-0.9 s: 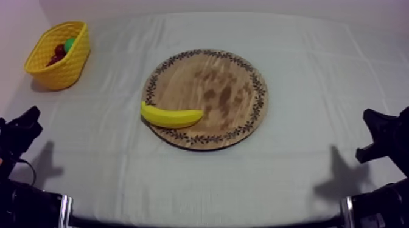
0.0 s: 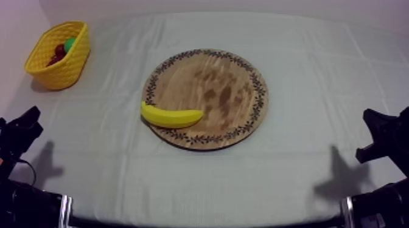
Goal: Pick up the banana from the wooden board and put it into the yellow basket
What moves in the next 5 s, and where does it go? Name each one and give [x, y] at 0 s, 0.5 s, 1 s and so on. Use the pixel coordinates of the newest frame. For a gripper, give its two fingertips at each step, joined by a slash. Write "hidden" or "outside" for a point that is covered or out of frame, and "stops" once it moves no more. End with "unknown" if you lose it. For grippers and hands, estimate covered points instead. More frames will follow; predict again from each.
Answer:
robot's left gripper: [36, 111]/[36, 111] [38, 108]/[38, 108] [26, 70]/[26, 70] [37, 46]/[37, 46] [62, 49]/[62, 49] [108, 65]/[108, 65] [136, 85]/[136, 87] [144, 80]/[150, 109] [153, 83]/[159, 117] [154, 93]/[159, 123] [160, 102]/[164, 126]

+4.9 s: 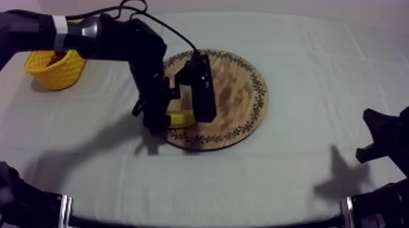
yellow banana: [171, 117] [166, 108] [139, 48] [107, 42] [75, 36] [49, 33] [50, 40] [50, 47] stops
robot's left gripper: [158, 99]/[162, 126] [160, 103]/[162, 115] [133, 49]/[138, 59] outside [37, 2]/[45, 4] [44, 30]/[55, 32] [36, 33]/[56, 34] [20, 25]/[29, 25] [5, 59]/[5, 59] [22, 94]/[22, 94] [36, 114]/[36, 114]

